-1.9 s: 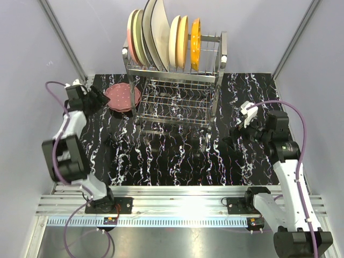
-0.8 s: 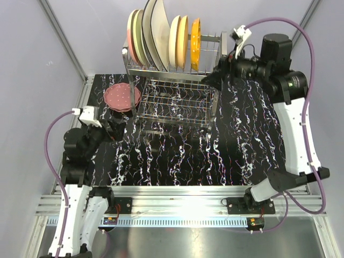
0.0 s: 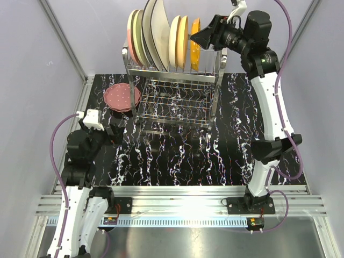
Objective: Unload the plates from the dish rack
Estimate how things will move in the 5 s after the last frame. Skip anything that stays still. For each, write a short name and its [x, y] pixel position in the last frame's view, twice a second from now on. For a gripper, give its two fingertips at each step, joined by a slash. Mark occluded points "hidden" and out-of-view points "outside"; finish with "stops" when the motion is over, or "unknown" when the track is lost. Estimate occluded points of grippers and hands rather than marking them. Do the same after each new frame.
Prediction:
orange polka-dot plate: [196, 44] [195, 44] [196, 44] [201, 39] [204, 32] [207, 28] [209, 36] [210, 74] [208, 114] [205, 136] [201, 146]
robot's left gripper: [104, 124]/[123, 126] [104, 124]/[123, 126] [104, 124]/[123, 126] [104, 124]/[123, 126] [104, 124]/[123, 126] [104, 125]/[123, 127] [104, 125]/[124, 127] [120, 125]/[134, 124] [146, 134]/[151, 124] [169, 140]/[175, 125] [178, 141]/[186, 127]
robot's right gripper: [191, 38]/[201, 37] [191, 41]/[196, 41] [193, 39]/[193, 39] [202, 33]/[202, 33] [210, 23]/[210, 23] [213, 21]/[213, 21] [220, 25]/[220, 25] [222, 66]/[222, 66] [214, 115]/[214, 115] [206, 137]/[206, 137] [199, 151]/[199, 151]

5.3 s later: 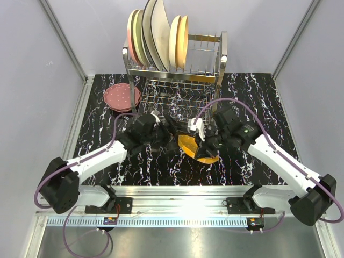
orange polka-dot plate: [198, 149] [197, 148] [193, 152] [179, 149] [146, 130] [119, 113] [111, 103] [111, 97] [111, 91] [117, 91] [121, 91]
robot's left gripper: [181, 145]/[190, 132] [187, 147]/[192, 142] [189, 144]/[192, 142] [176, 152]/[178, 152] [135, 131]/[137, 131] [113, 115]/[114, 114] [99, 107]/[99, 105] [94, 101]/[94, 98] [107, 97]/[108, 94] [115, 96]/[116, 94] [115, 95]/[118, 89]
robot's right gripper: [195, 156]/[195, 156] [191, 154]/[191, 154] [191, 158]/[191, 154] [209, 144]/[216, 124] [221, 137]/[234, 126] [223, 137]/[238, 126] stops

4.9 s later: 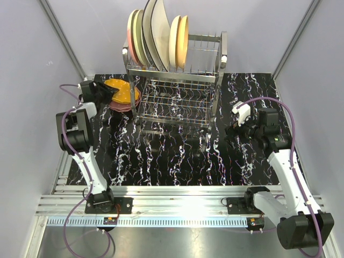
robot's left gripper: [115, 95]/[118, 90] [112, 100]/[118, 92] [108, 101]/[115, 94] [100, 97]/[109, 91] [89, 103]/[105, 95] [102, 115]/[117, 110] [110, 123]/[128, 124] [105, 126]/[124, 127] stops
robot's right gripper: [225, 139]/[239, 127] [225, 139]/[239, 127] [225, 139]/[240, 127] [226, 139]/[240, 127] [226, 136]/[241, 124] [220, 115]/[233, 100] [203, 96]/[213, 81] [191, 72]/[204, 61] [179, 45]/[191, 43] [180, 43]/[186, 42] [180, 40]/[182, 40]

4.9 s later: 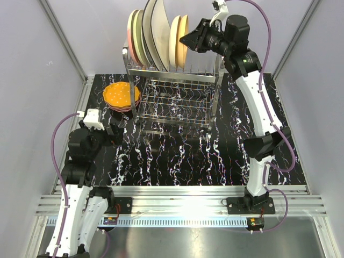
plain peach plate: [182, 41] [183, 41] [189, 35] [197, 28] [222, 34] [247, 80] [262, 109] [264, 116] [260, 113] [255, 108] [254, 98]
robot's right gripper: [180, 40]/[183, 40] [179, 40]/[180, 40] [192, 29]/[192, 29] [200, 23]/[200, 23] [226, 53]/[226, 53] [245, 97]/[245, 97] [250, 120]/[250, 120] [254, 126]/[254, 126] [252, 123]/[252, 123] [250, 118]/[250, 118] [248, 112]/[248, 112]

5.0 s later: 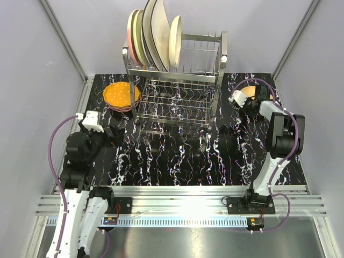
robot's left gripper: [105, 126]/[124, 128] [104, 127]/[124, 127] [104, 126]/[123, 124] [116, 120]/[137, 121] [133, 103]/[158, 107] [147, 76]/[173, 83] [161, 50]/[182, 54] [151, 59]/[174, 66] [104, 109]/[126, 112] [98, 125]/[119, 124] [101, 132]/[121, 131]
robot's right gripper: [248, 112]/[248, 112] [245, 115]/[253, 104] [235, 117]/[249, 107] [223, 127]/[233, 119] [223, 130]/[234, 122] [224, 131]/[235, 122] [224, 131]/[236, 122] [224, 128]/[234, 116] [201, 79]/[209, 71] [178, 57]/[187, 53] [168, 53]/[176, 51]

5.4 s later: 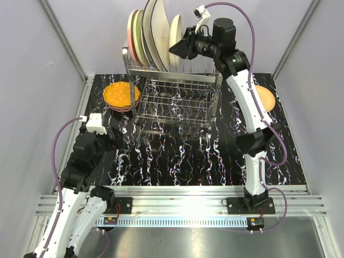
small cream plate: [175, 41] [175, 37] [176, 27] [219, 39] [265, 77] [266, 91] [259, 91] [260, 92] [260, 94] [259, 96] [256, 99]
robot's right gripper: [170, 50]/[172, 50] [170, 45]/[170, 45] [173, 39]/[173, 39] [220, 59]/[220, 59] [254, 102]/[254, 102] [257, 110]/[257, 110] [254, 106]/[254, 106] [255, 104]/[255, 104] [255, 106]/[255, 106] [253, 109]/[254, 107] [251, 109]/[263, 97]

